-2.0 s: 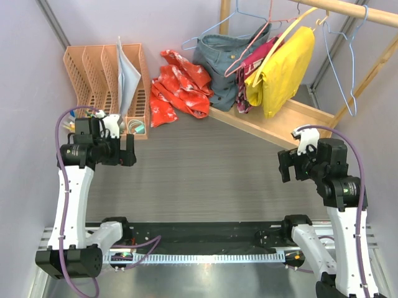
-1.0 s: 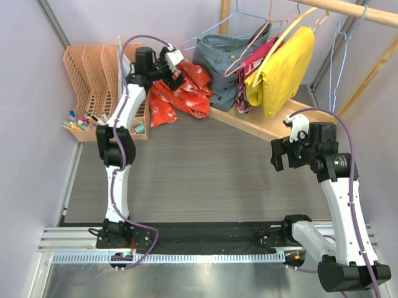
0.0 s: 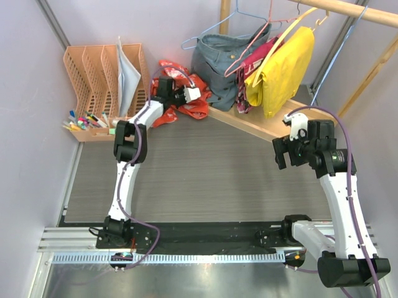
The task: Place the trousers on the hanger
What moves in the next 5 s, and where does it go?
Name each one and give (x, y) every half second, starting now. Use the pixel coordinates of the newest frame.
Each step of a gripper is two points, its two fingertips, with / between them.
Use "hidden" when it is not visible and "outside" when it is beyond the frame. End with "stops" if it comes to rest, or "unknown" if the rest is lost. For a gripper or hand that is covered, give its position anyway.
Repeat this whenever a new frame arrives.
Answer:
red tie-dye trousers: (179, 96) (178, 99) (205, 94) (203, 153) (186, 173) (187, 172) (189, 169) (192, 167) (197, 171) stops
robot's left gripper: (189, 98)/(189, 99) (194, 88)/(194, 89) (214, 42)/(215, 42) (152, 116)/(159, 121) (128, 157)/(140, 171) (114, 168)/(130, 173) (114, 170)/(131, 172) (114, 170)/(131, 171) (111, 178)/(126, 177) (127, 176)/(139, 176) (118, 178)/(125, 178)
robot's right gripper: (277, 159)/(299, 151) (276, 155)/(298, 148) (274, 152)/(296, 144) (272, 158)/(292, 148) (268, 169)/(282, 155) (245, 168)/(258, 155) (256, 169)/(256, 169) (254, 151)/(254, 151) (267, 165)/(267, 165) stops

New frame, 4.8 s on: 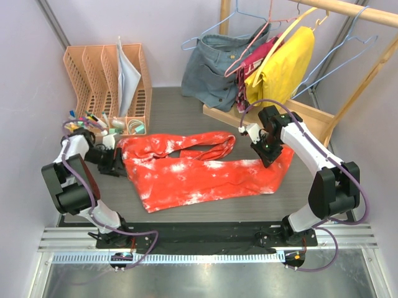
robot's left gripper: (120, 175)/(128, 175) (124, 175)/(132, 176) (131, 171)/(132, 171) (102, 150)/(104, 151) (100, 170)/(119, 173) (115, 183)/(130, 183) (108, 163)/(118, 163) (113, 180)/(123, 179) (118, 175)/(124, 174) (113, 171)/(121, 170) (117, 174)/(125, 173)
robot's right gripper: (267, 166)/(267, 166) (266, 166)/(266, 166) (267, 166)/(267, 166) (266, 168)/(266, 167) (268, 173)/(268, 173) stops

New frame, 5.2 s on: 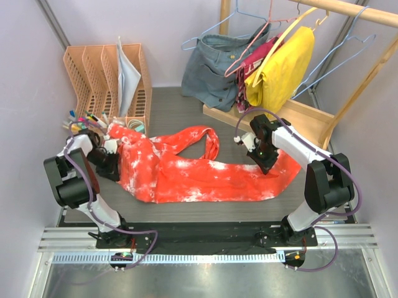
red tie-dye trousers: (193, 171) (173, 170) (169, 176) (169, 177) (168, 178) (168, 178) (168, 178) (168, 178) (170, 182) stops
robot's left gripper: (117, 180)/(119, 180) (70, 170)/(70, 170) (69, 189)/(69, 189) (67, 198)/(67, 198) (67, 190)/(83, 192) (92, 194)/(102, 196) (88, 204)/(99, 206) (88, 195)/(100, 196) (89, 205)/(100, 207) (84, 196)/(98, 198) (93, 195)/(106, 196)
robot's right gripper: (265, 173)/(266, 173) (252, 177)/(258, 169) (272, 178)/(282, 170) (288, 198)/(294, 190) (269, 168)/(276, 161) (282, 196)/(287, 190) (284, 202)/(288, 196) (272, 178)/(274, 174) (279, 195)/(281, 192) (246, 165)/(257, 153) (212, 153)/(224, 149)

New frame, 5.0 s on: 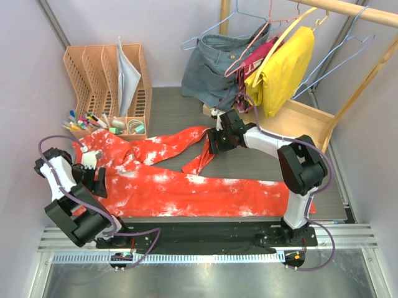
red tie-dye trousers: (170, 182) (173, 180) (175, 178) (179, 182) (182, 183) (182, 185) (181, 188) (180, 195) stops
robot's left gripper: (93, 195)/(107, 196) (94, 197)/(104, 197) (93, 200)/(102, 200) (91, 175)/(103, 175) (90, 193)/(98, 192) (90, 181)/(98, 182) (102, 175)/(109, 176) (90, 196)/(99, 196) (91, 177)/(104, 180) (96, 175)/(109, 178) (95, 171)/(110, 174)
robot's right gripper: (210, 152)/(222, 149) (223, 149)/(223, 149) (262, 137)/(262, 136) (268, 160)/(268, 160) (272, 177)/(272, 177) (273, 185)/(273, 184) (272, 186)/(273, 184) (267, 198)/(268, 184) (289, 179)/(293, 170) (293, 172)/(296, 165) (294, 173)/(296, 168)

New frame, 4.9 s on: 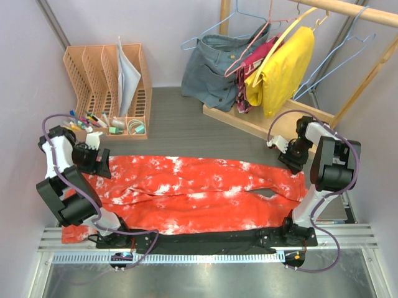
red tie-dye trousers: (180, 196) (180, 196) (180, 196) (181, 194) (182, 187) (185, 184) (191, 196) (190, 198) (197, 186) (193, 174) (193, 177)
robot's left gripper: (96, 174)/(111, 176) (94, 153)/(103, 161) (90, 151)/(95, 160) (93, 159)/(95, 164) (94, 152)/(94, 152) (83, 136)/(84, 136) (89, 196)/(89, 196) (94, 206)/(95, 206) (99, 194)/(100, 194) (92, 163)/(93, 163) (86, 166)/(86, 166)
robot's right gripper: (294, 174)/(296, 168) (295, 172)/(295, 172) (295, 172)/(295, 172) (295, 172)/(295, 172) (296, 157)/(296, 157) (313, 139)/(314, 139) (315, 190)/(315, 189) (309, 207)/(309, 207) (312, 188)/(312, 188) (310, 163)/(310, 162) (320, 167)/(320, 167)

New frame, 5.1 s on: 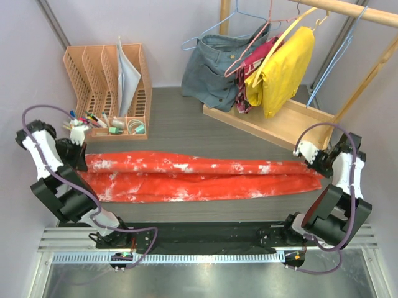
red tie-dye trousers: (193, 178) (194, 183) (193, 183) (194, 189) (194, 189) (196, 188) (198, 187) (199, 185) (206, 182) (223, 177) (210, 176)
robot's left gripper: (86, 170)/(86, 170) (91, 193)/(92, 193) (83, 178)/(83, 178) (82, 206)/(90, 211) (81, 188)/(94, 195) (98, 203)/(110, 207) (98, 194)/(111, 197) (98, 189)/(111, 191) (102, 179)/(116, 182) (109, 177)/(121, 178) (103, 188)/(117, 185)
robot's right gripper: (318, 170)/(318, 170) (313, 188)/(313, 188) (317, 179)/(317, 178) (317, 192)/(319, 185) (331, 176)/(340, 165) (317, 190)/(330, 185) (311, 187)/(325, 187) (308, 192)/(313, 192) (331, 174)/(332, 174) (334, 155)/(335, 154) (291, 150)/(291, 149)

